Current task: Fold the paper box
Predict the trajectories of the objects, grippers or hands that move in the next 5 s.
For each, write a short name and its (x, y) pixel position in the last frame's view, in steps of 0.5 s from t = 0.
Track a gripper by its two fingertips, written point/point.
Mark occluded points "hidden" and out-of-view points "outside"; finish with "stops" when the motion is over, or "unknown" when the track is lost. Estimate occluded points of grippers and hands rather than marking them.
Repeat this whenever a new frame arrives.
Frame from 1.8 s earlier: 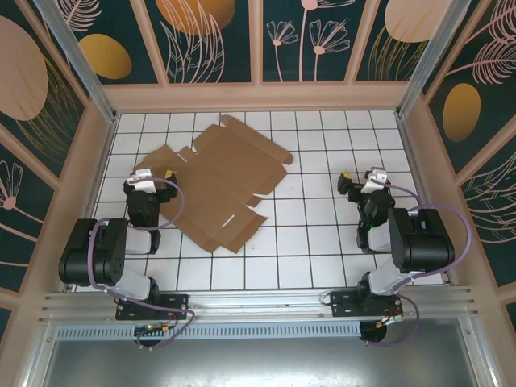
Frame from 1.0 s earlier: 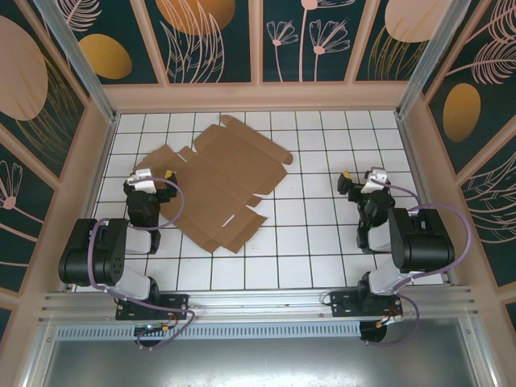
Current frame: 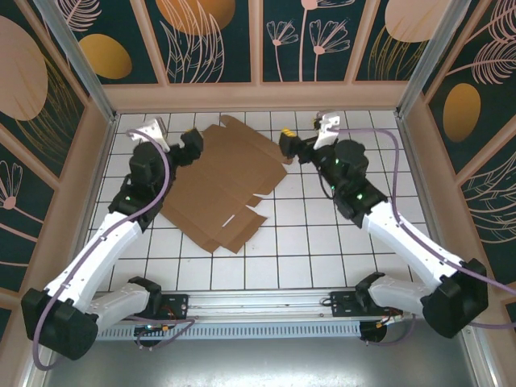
brown cardboard box blank: (214, 183) (214, 183) (231, 173) (254, 183) (258, 188) (258, 189) (259, 189) (257, 189) (257, 189) (257, 195) (255, 186)
robot's left gripper: (167, 138)/(194, 130) (205, 210)/(205, 209) (201, 194)/(201, 194) (231, 155)/(231, 155) (246, 158)/(246, 158) (244, 180)/(244, 180) (246, 179)/(246, 179) (252, 172)/(252, 172) (251, 169)/(251, 169) (245, 192)/(246, 192) (242, 182)/(242, 182)
robot's right gripper: (284, 129)/(311, 122) (253, 158)/(254, 158) (267, 160)/(268, 160) (264, 212)/(264, 212) (247, 207)/(248, 207) (279, 189)/(280, 189) (276, 206)/(276, 206) (305, 161)/(320, 166) (297, 159)/(313, 163) (285, 130)/(301, 128) (271, 164)/(279, 163)

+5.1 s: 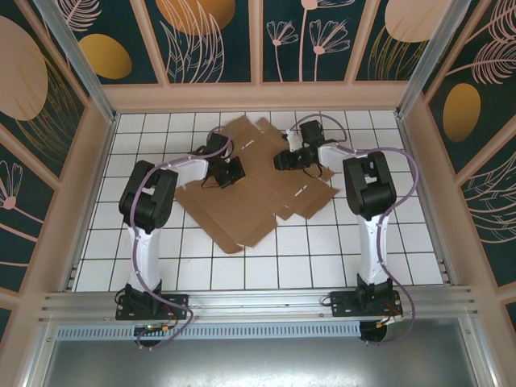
brown cardboard box blank: (255, 183) (248, 179) (246, 179) (246, 179) (241, 178) (240, 178) (249, 181) (244, 179) (243, 179) stops
robot's right gripper: (275, 165)/(282, 164) (289, 176)/(298, 178) (302, 168)/(313, 174) (300, 173)/(303, 175) (294, 169)/(295, 169) (294, 174)/(297, 173) (296, 176)/(303, 180) (291, 173)/(297, 178) (288, 171)/(299, 178) (284, 168)/(293, 177) (277, 177)/(280, 183)

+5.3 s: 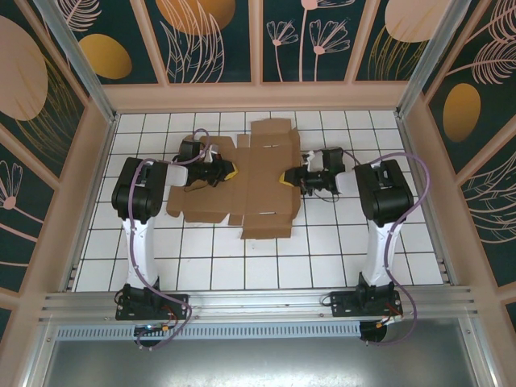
brown cardboard box blank: (239, 179) (239, 179) (242, 179) (257, 169) (279, 153) (283, 167) (282, 176) (281, 178) (283, 172) (277, 173) (262, 178)
robot's left gripper: (237, 172)/(237, 172) (237, 172)/(237, 172) (237, 172)/(237, 172) (242, 177)/(242, 177) (229, 170)/(229, 170) (234, 168)/(235, 167) (248, 186)/(248, 185) (249, 186)/(249, 186) (242, 183)/(242, 183) (231, 161)/(232, 160) (233, 160)/(234, 159)
robot's right gripper: (280, 180)/(283, 184) (288, 173)/(293, 177) (286, 179)/(288, 181) (296, 165)/(296, 166) (315, 135)/(316, 135) (320, 154)/(322, 154) (304, 158)/(306, 158) (272, 174)/(275, 172) (300, 148)/(307, 147) (313, 154)/(320, 154) (310, 168)/(316, 167)

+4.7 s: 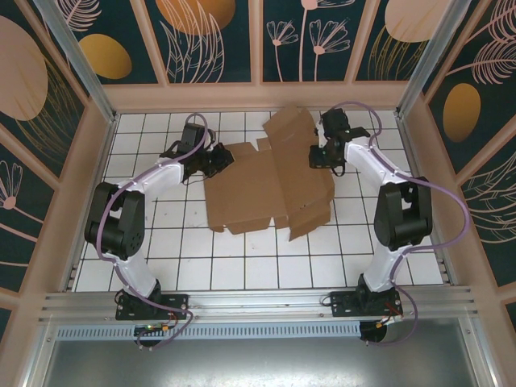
brown cardboard box blank: (273, 177) (255, 180) (237, 181) (232, 181) (234, 182) (241, 184) (246, 186) (252, 189) (252, 188) (250, 188) (244, 204)
robot's left gripper: (232, 161)/(233, 160) (233, 159)/(234, 158) (236, 163)/(238, 161) (216, 161)/(216, 161) (205, 178)/(205, 178) (225, 195)/(226, 195) (230, 188)/(230, 188) (254, 143)/(254, 143) (248, 153)/(248, 153) (248, 153)/(248, 153) (247, 169)/(247, 169)
robot's right gripper: (314, 163)/(320, 163) (301, 174)/(309, 171) (273, 157)/(283, 150) (286, 134)/(291, 133) (263, 191)/(263, 191) (277, 169)/(278, 169) (279, 170)/(281, 170) (289, 121)/(303, 122) (288, 124)/(303, 128) (284, 135)/(299, 139) (286, 155)/(302, 157)

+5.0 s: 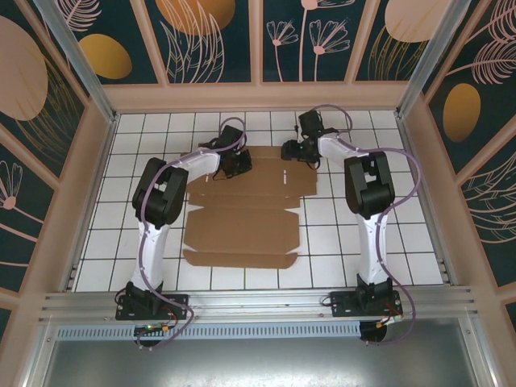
brown cardboard box blank: (244, 204) (248, 209) (248, 207) (253, 207) (256, 205) (256, 203) (256, 201) stops
robot's right gripper: (286, 155)/(302, 157) (287, 146)/(298, 148) (287, 150)/(289, 150) (268, 142)/(271, 141) (270, 147)/(283, 145) (319, 146)/(332, 152) (300, 154)/(307, 160) (300, 162)/(300, 162) (287, 159)/(288, 159) (269, 162)/(277, 159) (269, 163)/(280, 159)

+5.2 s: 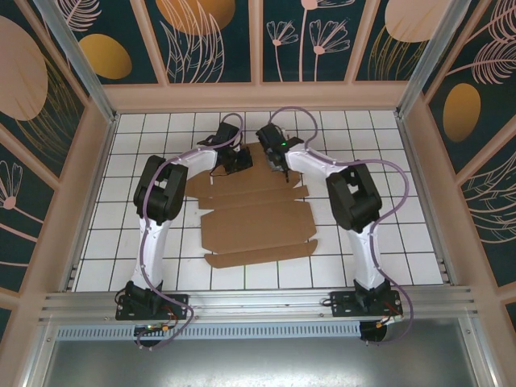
brown cardboard box blank: (252, 201) (253, 200) (252, 200) (253, 200) (253, 200) (253, 201) (253, 200) (254, 195) (255, 195) (257, 193) (261, 194)
robot's left gripper: (249, 165)/(249, 165) (249, 165)/(249, 165) (249, 165)/(249, 165) (248, 165)/(249, 165) (248, 165)/(249, 165) (244, 154)/(250, 151) (237, 194)/(242, 190) (239, 190)/(243, 187) (238, 190)/(243, 187) (243, 187)/(248, 183) (225, 162)/(233, 156)
robot's right gripper: (279, 161)/(291, 158) (302, 157)/(307, 156) (297, 163)/(297, 163) (295, 150)/(301, 148) (305, 163)/(319, 165) (300, 184)/(312, 187) (295, 187)/(307, 191) (289, 188)/(299, 191) (282, 188)/(293, 189) (277, 161)/(288, 162) (266, 169)/(285, 167)

